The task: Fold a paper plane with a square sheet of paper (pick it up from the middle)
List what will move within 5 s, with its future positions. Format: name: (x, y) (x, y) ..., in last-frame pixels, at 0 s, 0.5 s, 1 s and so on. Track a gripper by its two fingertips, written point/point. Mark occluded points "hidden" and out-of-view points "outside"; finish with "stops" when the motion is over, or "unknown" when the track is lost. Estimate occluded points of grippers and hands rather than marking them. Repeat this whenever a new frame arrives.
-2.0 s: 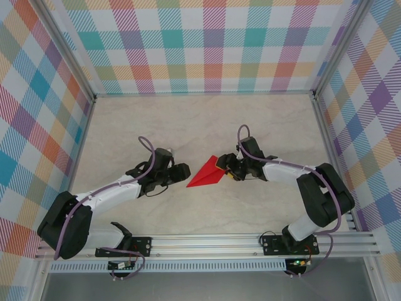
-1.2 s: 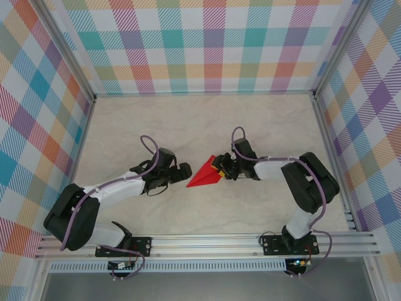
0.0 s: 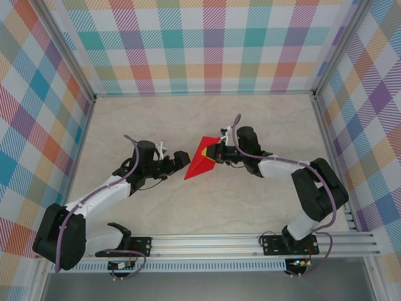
red folded paper: (203, 156) (201, 154) (199, 153) (196, 155) (191, 156) (187, 156) (185, 156) (186, 159) (186, 159) (187, 161) (190, 164)
robot's left gripper: (177, 169)/(190, 160) (189, 159)/(194, 154) (192, 158)/(195, 155) (192, 158)/(193, 158) (184, 157)/(184, 157) (174, 154)/(174, 154) (186, 161)/(192, 163) (173, 152)/(190, 151) (142, 168)/(160, 159) (140, 170)/(158, 160) (145, 171)/(162, 161)
robot's right gripper: (203, 153)/(203, 153) (199, 149)/(200, 149) (198, 150)/(198, 150) (199, 151)/(201, 153) (214, 148)/(228, 153) (231, 155)/(250, 161) (234, 157)/(254, 164) (226, 162)/(244, 169) (182, 165)/(193, 167) (180, 169)/(190, 171) (192, 181)/(201, 178)

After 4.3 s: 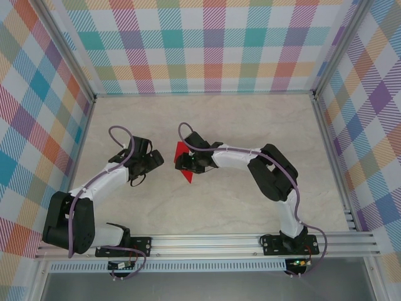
red folded paper: (186, 159) (189, 162) (191, 166) (194, 168) (194, 169) (195, 168) (195, 168) (196, 168) (196, 167) stops
robot's left gripper: (140, 170)/(157, 159) (142, 171)/(160, 160) (148, 170)/(165, 160) (154, 170)/(169, 159) (163, 175)/(177, 165) (179, 177)/(188, 170) (188, 176)/(193, 172) (191, 174)/(192, 174) (192, 172)/(192, 172) stops
robot's right gripper: (178, 167)/(187, 169) (184, 175)/(193, 173) (192, 174)/(201, 172) (192, 171)/(201, 173) (196, 170)/(203, 173) (197, 168)/(203, 172) (197, 168)/(203, 172) (197, 166)/(207, 171) (204, 171)/(219, 165) (196, 184)/(203, 173) (195, 177)/(199, 170)

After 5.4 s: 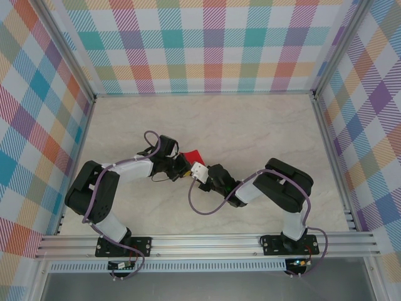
robot's left gripper: (192, 171)/(192, 171) (179, 164)/(188, 156) (178, 170)/(186, 163) (187, 170)/(192, 165) (188, 170)/(193, 166) (189, 169)/(193, 166) (190, 167)/(194, 164) (193, 167)/(196, 165) (195, 167)/(198, 165) stops

